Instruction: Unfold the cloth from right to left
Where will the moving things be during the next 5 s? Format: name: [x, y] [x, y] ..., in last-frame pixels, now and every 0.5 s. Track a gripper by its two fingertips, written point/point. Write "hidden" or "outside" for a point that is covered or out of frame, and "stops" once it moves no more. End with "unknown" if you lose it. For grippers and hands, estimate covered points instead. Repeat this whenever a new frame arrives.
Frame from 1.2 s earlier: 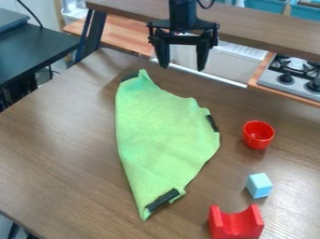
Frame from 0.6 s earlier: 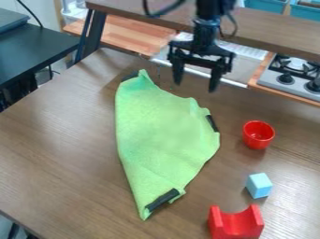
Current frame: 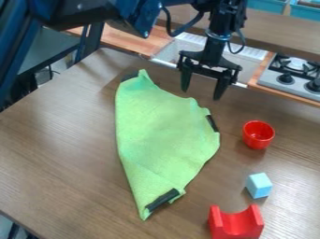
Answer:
green cloth: [161, 139] [161, 139] [161, 139] [161, 139] [160, 139] [159, 140] [159, 138] [159, 137] [158, 140] [156, 138] [142, 141]
robot gripper: [184, 91]/[216, 100] [188, 99]/[219, 108] [194, 106]/[225, 117] [196, 115]/[226, 126] [198, 118]/[218, 128] [202, 124]/[208, 129] [202, 115]/[206, 117] [196, 106]/[200, 106] [165, 108]/[169, 107] [128, 109]/[132, 108] [103, 106]/[108, 105]

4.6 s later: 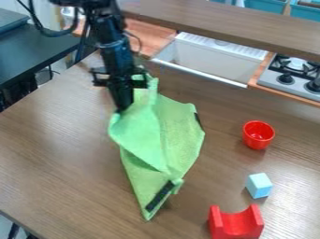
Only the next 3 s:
green cloth: [155, 137] [139, 143] [127, 145] [121, 143] [114, 142] [108, 143] [107, 147]
robot gripper: [121, 110]/[126, 109] [99, 105]/[104, 104] [79, 102]/[84, 100] [62, 100]/[67, 98] [45, 97]/[50, 95] [26, 93]/[35, 91] [15, 93]/[32, 91]

